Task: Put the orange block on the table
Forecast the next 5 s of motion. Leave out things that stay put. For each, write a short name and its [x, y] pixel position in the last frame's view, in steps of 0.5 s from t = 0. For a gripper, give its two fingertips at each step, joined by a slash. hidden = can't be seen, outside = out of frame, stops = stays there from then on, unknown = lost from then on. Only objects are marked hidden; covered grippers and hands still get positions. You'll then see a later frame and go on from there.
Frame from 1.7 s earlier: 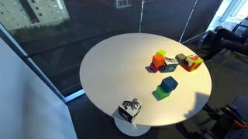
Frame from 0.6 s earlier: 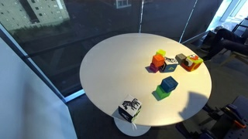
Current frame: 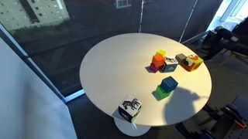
gripper: [244, 45]/[228, 48] [227, 42]/[210, 45] [215, 37]/[198, 41] [203, 39]/[187, 43] [192, 42]/[176, 46] [188, 42]/[172, 46] [188, 42]/[173, 46] [186, 44]/[171, 48] [181, 47]/[166, 51] [171, 50]/[158, 54] [167, 52]/[155, 56]

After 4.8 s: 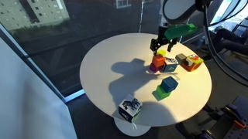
orange block: [158, 60] [158, 60] [158, 60] [157, 61] [156, 63] [154, 65] [153, 68] [151, 71] [150, 73] [148, 75] [148, 76]
gripper: [169, 51]/[156, 55] [166, 53]/[154, 57] [165, 55]/[153, 58] [162, 58]/[155, 60] [161, 58]/[154, 60] [157, 61]/[150, 64] [154, 64]/[147, 67] [154, 67]/[148, 71] [157, 67]/[147, 72] [162, 62]/[149, 69] [173, 57]/[159, 64]

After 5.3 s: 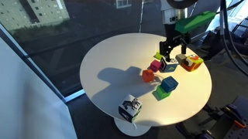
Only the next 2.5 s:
gripper: [184, 54]/[169, 61] [202, 48]/[186, 55] [216, 40]/[199, 48] [228, 32]/[210, 40] [241, 24]/[222, 31] [243, 23]/[224, 30]

